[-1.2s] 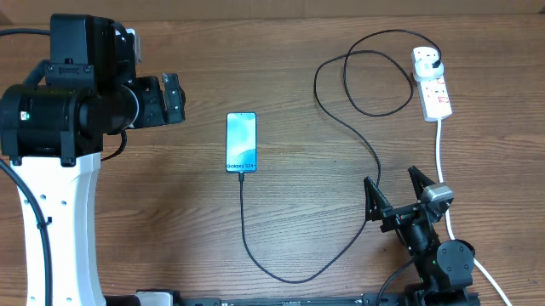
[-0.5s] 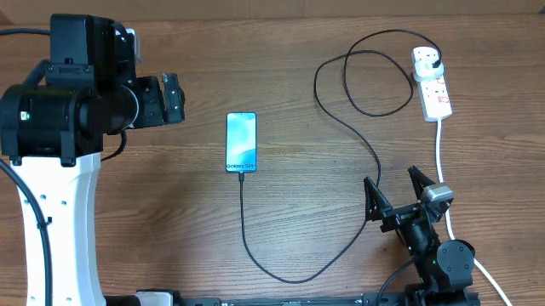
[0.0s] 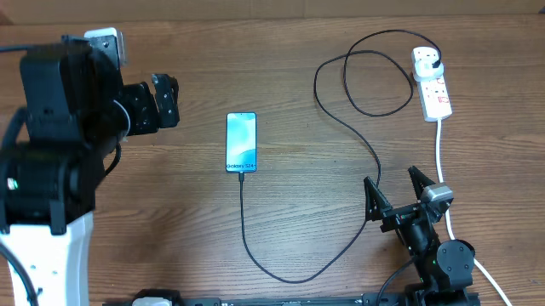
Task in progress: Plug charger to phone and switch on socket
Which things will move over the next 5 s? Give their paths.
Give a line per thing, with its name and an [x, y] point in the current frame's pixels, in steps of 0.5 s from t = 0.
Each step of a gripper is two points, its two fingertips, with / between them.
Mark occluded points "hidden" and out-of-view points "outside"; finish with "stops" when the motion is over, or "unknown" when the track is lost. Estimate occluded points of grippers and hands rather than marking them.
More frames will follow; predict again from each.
robot's left gripper: [114, 94]/[171, 86] [126, 115]/[179, 109] [134, 146]/[184, 143] [141, 166]/[188, 166] [140, 174]/[186, 172] [146, 180]/[191, 178] stops

